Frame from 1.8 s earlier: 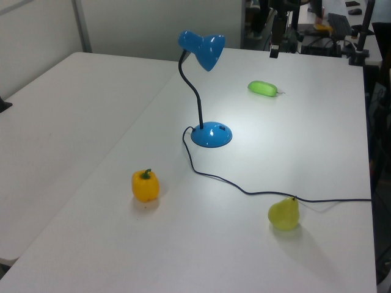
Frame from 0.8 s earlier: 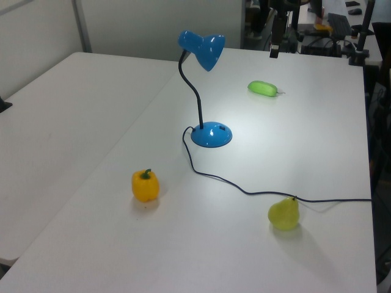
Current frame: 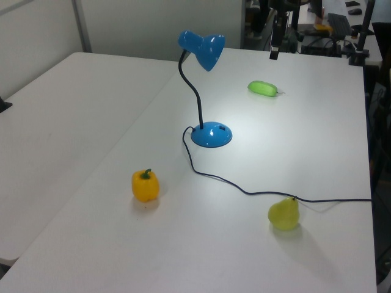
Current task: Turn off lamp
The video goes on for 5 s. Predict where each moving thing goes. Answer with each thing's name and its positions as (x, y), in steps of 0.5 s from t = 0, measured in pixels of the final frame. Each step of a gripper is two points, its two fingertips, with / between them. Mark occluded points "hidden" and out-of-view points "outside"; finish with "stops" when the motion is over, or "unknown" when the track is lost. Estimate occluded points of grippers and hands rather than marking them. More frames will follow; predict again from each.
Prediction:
gripper: (274, 53)/(273, 59) (274, 57)/(274, 57) (273, 56)/(273, 56) (273, 57)/(273, 57) (268, 64)/(268, 64) (253, 72)/(253, 72) (239, 86)/(239, 86) (240, 99)/(240, 99) (242, 110)/(242, 110) (236, 117)/(236, 117) (228, 117)/(227, 118)

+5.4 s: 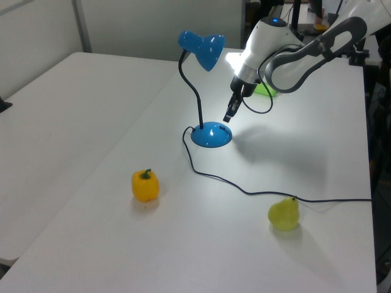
gripper: (226, 121)/(226, 121) (225, 124)/(225, 124) (224, 127)/(224, 127) (224, 128)/(224, 128) (225, 128)/(225, 129) (233, 133)/(233, 133) (256, 124)/(255, 124) (287, 99)/(287, 109) (296, 64)/(293, 76) (289, 48)/(283, 58) (276, 45)/(269, 54)

